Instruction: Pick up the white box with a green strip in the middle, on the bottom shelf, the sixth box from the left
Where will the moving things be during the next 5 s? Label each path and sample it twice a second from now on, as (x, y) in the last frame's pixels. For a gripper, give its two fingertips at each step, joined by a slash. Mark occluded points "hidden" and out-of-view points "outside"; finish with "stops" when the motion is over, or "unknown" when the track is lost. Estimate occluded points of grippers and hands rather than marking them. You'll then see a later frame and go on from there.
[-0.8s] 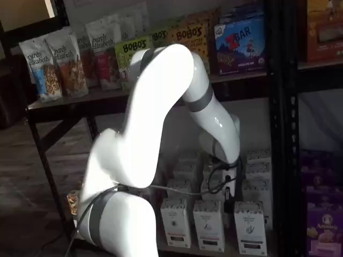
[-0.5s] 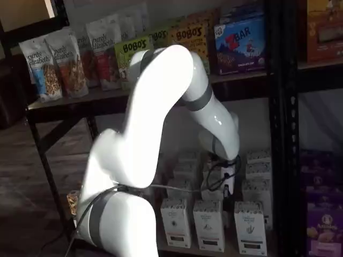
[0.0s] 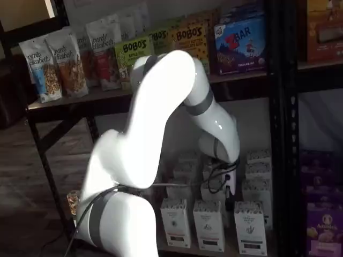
gripper: (230, 209)/(231, 191) (235, 210)/(236, 193) (238, 215)/(239, 198) (239, 219)/(240, 202) (242, 222)/(242, 205) (243, 222)/(244, 207) (245, 219)/(245, 207) (244, 219)/(245, 206) (244, 221)/(245, 208) (244, 220)/(244, 211) (241, 220)/(242, 210)

